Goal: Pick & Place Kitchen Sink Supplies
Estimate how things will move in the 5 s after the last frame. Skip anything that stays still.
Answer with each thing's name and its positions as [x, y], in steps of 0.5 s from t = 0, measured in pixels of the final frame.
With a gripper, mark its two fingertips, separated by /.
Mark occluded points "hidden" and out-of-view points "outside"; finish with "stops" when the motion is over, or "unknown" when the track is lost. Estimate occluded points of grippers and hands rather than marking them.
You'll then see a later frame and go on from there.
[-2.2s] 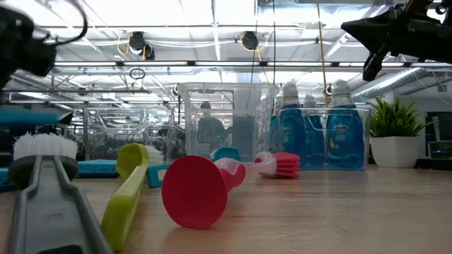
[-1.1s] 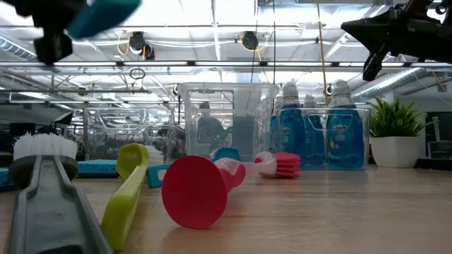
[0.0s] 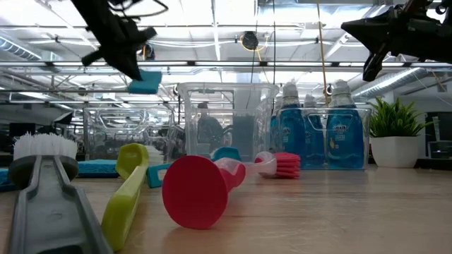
blue sponge: [145, 83] [153, 119] [154, 138] [156, 145] [153, 158] stops
robot's left gripper: [142, 82]/[142, 82] [150, 118]/[150, 118] [153, 137]/[153, 137] [154, 144]/[155, 144] [151, 143]/[158, 142] [140, 112]/[154, 105] [136, 63]/[149, 43] [54, 50]/[81, 28] outside outside outside

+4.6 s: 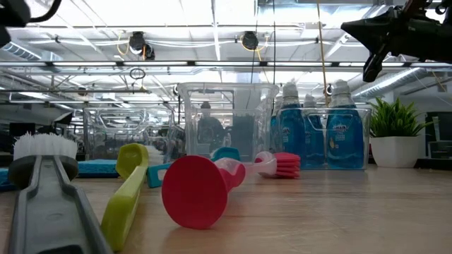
blue sponge: hidden hidden hidden hidden hidden [3, 95] [48, 35] [75, 11] [80, 31] [86, 52] [120, 70]
robot's left gripper: outside outside outside outside outside outside [51, 10]/[51, 10] outside [40, 79]/[40, 79] [87, 52]/[87, 52] [131, 63]/[131, 63]
robot's right gripper: [343, 37]/[343, 37] [343, 37]/[343, 37] [343, 37]/[343, 37] [343, 37]/[343, 37] [343, 37]/[343, 37] [343, 37]/[343, 37] [343, 37]/[343, 37] [343, 37]/[343, 37] [345, 36]/[345, 36] [342, 65]/[342, 65] [343, 59]/[343, 59]

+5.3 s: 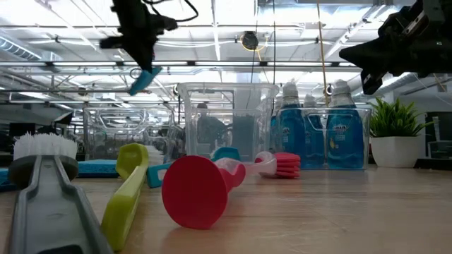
blue sponge: [145, 80] [149, 109] [140, 128] [143, 138] [146, 146] [148, 153] stops
robot's left gripper: [151, 76]/[151, 76] [157, 105]/[157, 105] [143, 123]/[143, 123] [147, 132]/[147, 132] [144, 132]/[149, 132] [137, 120]/[154, 118] [131, 72]/[146, 64] [109, 42]/[125, 31] [78, 33]/[100, 22] outside/[33, 24] outside

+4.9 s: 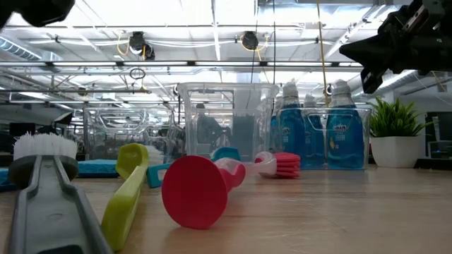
blue sponge: [5, 179] [5, 179] [5, 179] [5, 179] [4, 177] [1, 174] [0, 174] hidden [39, 27] [78, 11] [104, 30]
robot's left gripper: outside outside outside outside outside outside outside outside [35, 23]/[35, 23] outside [102, 48]/[102, 48]

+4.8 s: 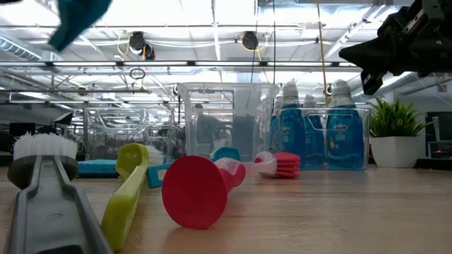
blue sponge: [81, 16] [139, 53] [145, 68] [144, 97] [143, 122] [144, 136] [150, 147] stops
robot's left gripper: [89, 4]/[89, 4] [147, 54]/[147, 54] [153, 73]/[153, 73] [150, 107]/[150, 107] [150, 123]/[150, 123] [152, 135]/[153, 135] [145, 137]/[159, 132] [151, 102]/[167, 88] [136, 36]/[145, 16] [114, 61]/[123, 42] [80, 125]/[100, 116]

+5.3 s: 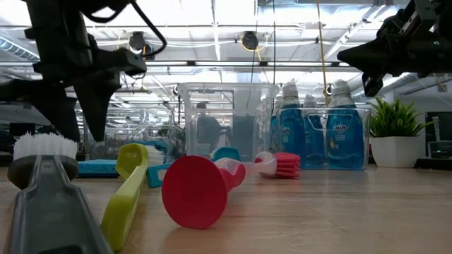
blue sponge: [93, 169] [93, 169] [93, 169] [89, 167] [86, 165] [79, 143] [73, 111] hidden hidden hidden hidden
robot's left gripper: [81, 146]/[101, 141] [86, 156]/[106, 152] [89, 157]/[109, 153] [85, 187]/[107, 185] [86, 185]/[88, 185] [59, 151]/[59, 151] [76, 91]/[76, 91] outside outside outside outside

